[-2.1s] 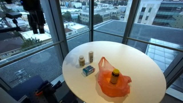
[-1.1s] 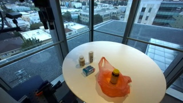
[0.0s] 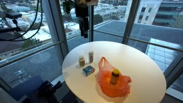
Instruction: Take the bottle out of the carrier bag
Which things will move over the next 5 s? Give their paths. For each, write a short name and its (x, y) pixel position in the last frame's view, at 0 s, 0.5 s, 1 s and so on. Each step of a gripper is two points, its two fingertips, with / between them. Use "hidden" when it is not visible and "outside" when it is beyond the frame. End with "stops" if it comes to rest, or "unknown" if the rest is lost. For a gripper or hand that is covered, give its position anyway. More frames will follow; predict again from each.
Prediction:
gripper: (86, 38)/(83, 36) (97, 44)/(94, 42) (101, 47)/(97, 44) (102, 50)/(99, 47) (109, 58)/(107, 53) (116, 64)/(115, 58) (118, 67)/(118, 61) (115, 71)/(116, 64) (113, 73)/(115, 66) (114, 73)/(116, 67) (114, 71)/(115, 68)

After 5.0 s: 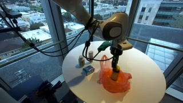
brown bottle with yellow cap: (116, 73) (113, 63) (111, 53) (107, 45) (100, 42) (93, 44) (88, 48) (87, 52) (88, 55) (89, 56) (89, 56)
gripper: (114, 71)/(115, 68) (112, 62)/(113, 59) (110, 51)/(111, 48) (106, 42)/(107, 40) (98, 39)/(99, 37) (91, 42)/(91, 40) (87, 46)/(87, 44) (86, 49)/(85, 48) (87, 52)/(86, 51) (89, 54)/(88, 52) (90, 52)/(88, 48)

